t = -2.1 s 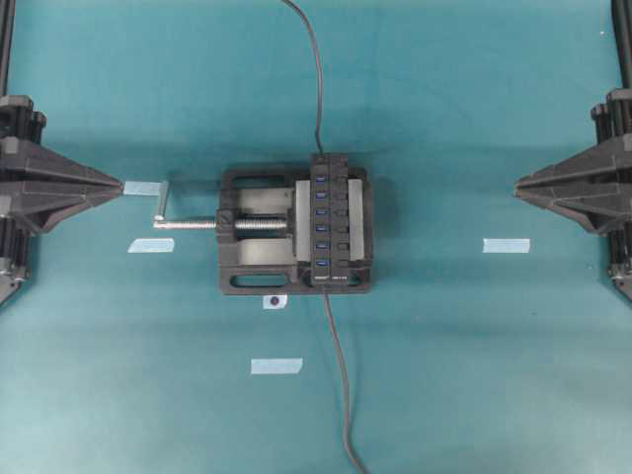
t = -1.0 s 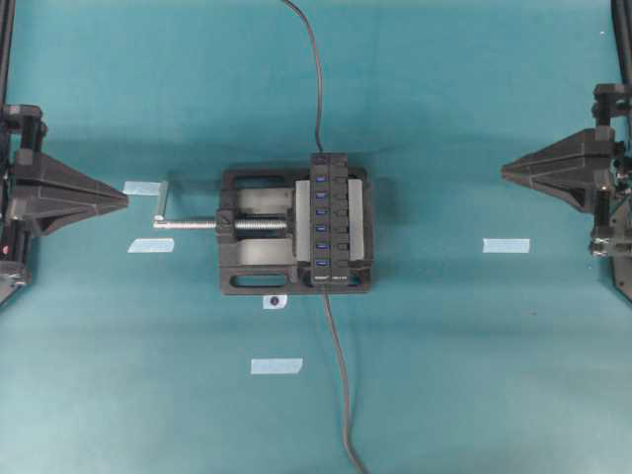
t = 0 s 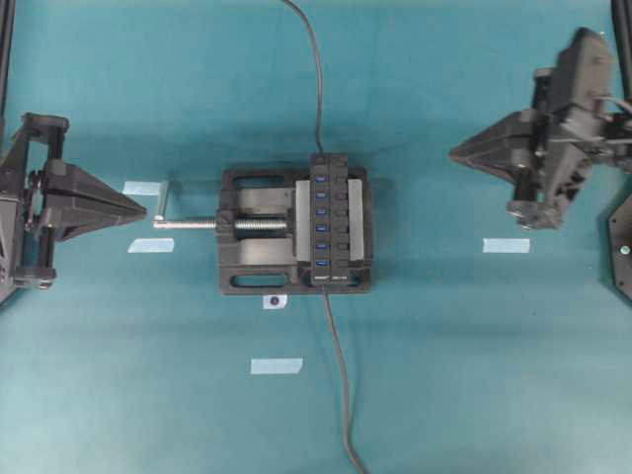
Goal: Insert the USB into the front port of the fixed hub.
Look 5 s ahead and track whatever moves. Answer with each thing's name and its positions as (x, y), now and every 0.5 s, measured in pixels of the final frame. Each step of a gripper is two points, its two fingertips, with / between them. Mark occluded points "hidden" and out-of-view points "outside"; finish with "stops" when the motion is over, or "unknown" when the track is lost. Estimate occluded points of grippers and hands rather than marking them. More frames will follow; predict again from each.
right gripper: (449, 151)/(449, 157) (418, 145)/(418, 150) (379, 149)/(379, 154) (355, 147)/(355, 152) (339, 147)/(339, 153) (331, 151)/(331, 163) (322, 155)/(321, 171) (315, 158)/(314, 176) (314, 158)/(313, 170) (313, 158)/(312, 166) (312, 157)/(312, 163)

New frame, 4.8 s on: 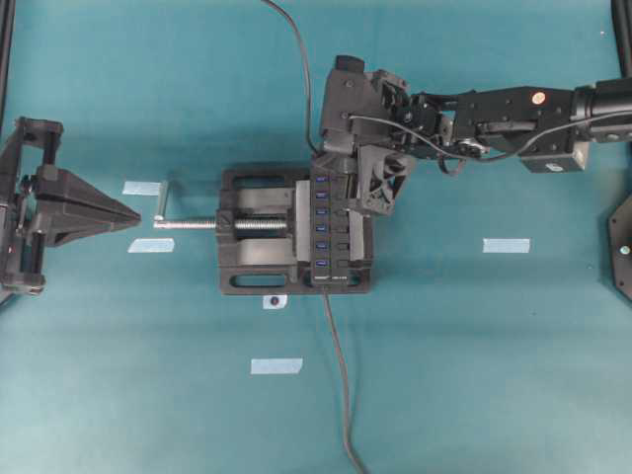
black USB plug with cable: (319, 158) (319, 156) (319, 159) (319, 184) (319, 210) (319, 231) (320, 249) (321, 256) stops
right gripper: (312, 158)/(312, 164) (312, 156)/(312, 162) (312, 160)/(312, 166) (312, 186)/(312, 192) (312, 212)/(312, 219) (313, 233)/(313, 240) (314, 249)/(314, 256) (316, 257)/(316, 263) stops

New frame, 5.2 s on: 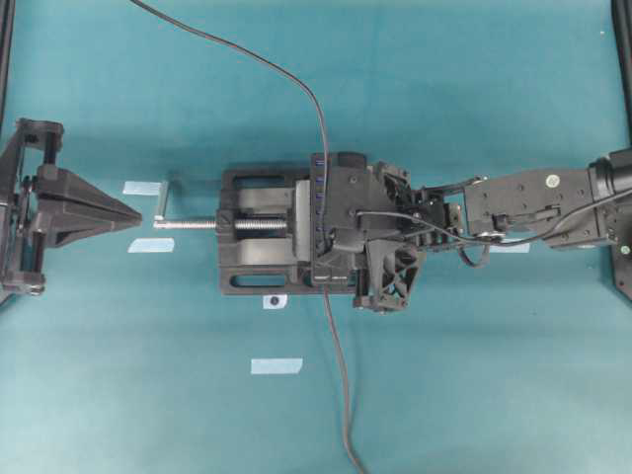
left gripper: (142, 215)/(142, 222) (142, 215)/(142, 222) (142, 217)/(142, 224) (139, 219)/(139, 226) (134, 218)/(134, 225) (133, 219)/(133, 225) (131, 220)/(131, 227) (127, 222)/(127, 229) stops
right gripper: (314, 260)/(314, 266) (313, 260)/(313, 266) (312, 261)/(312, 267) (312, 261)/(312, 268) (312, 261)/(312, 268) (312, 261)/(312, 268) (311, 260)/(311, 270) (313, 257)/(313, 278) (313, 251)/(313, 284) (315, 244)/(315, 284) (342, 229)/(338, 271)

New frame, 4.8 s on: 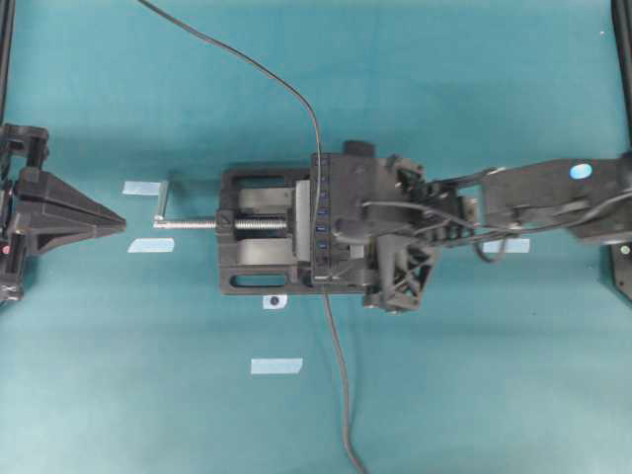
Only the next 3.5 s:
right gripper: (332, 232)/(329, 276) (360, 223)/(355, 265) (378, 217)/(373, 262) (382, 224)/(379, 267) (385, 230)/(385, 272) (388, 234)/(389, 276) stops

